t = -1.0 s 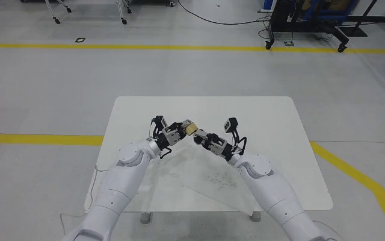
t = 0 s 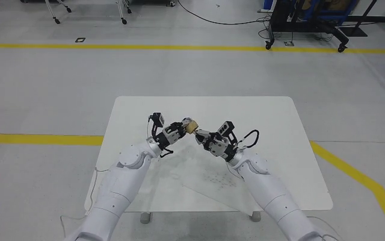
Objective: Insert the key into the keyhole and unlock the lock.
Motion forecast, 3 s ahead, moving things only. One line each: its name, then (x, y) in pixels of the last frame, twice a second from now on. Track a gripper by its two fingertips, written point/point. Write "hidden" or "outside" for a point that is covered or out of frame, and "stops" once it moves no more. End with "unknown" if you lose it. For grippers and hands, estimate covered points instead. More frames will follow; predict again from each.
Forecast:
brass padlock: (190, 125) (188, 124) (187, 125) (190, 132) (204, 157) (207, 163) (206, 164)
small silver key: (196, 131) (193, 131) (191, 134) (193, 141) (204, 166) (208, 172) (206, 172)
robot's left gripper: (192, 119)/(192, 119) (190, 117)/(190, 117) (190, 117)/(190, 117) (192, 121)/(192, 121) (207, 150)/(207, 150) (204, 158)/(213, 148) (196, 133)/(209, 127)
robot's right gripper: (196, 130)/(196, 130) (194, 130)/(194, 131) (194, 130)/(192, 133) (221, 117)/(213, 126) (236, 118)/(242, 118) (236, 118)/(242, 118) (254, 106)/(261, 107)

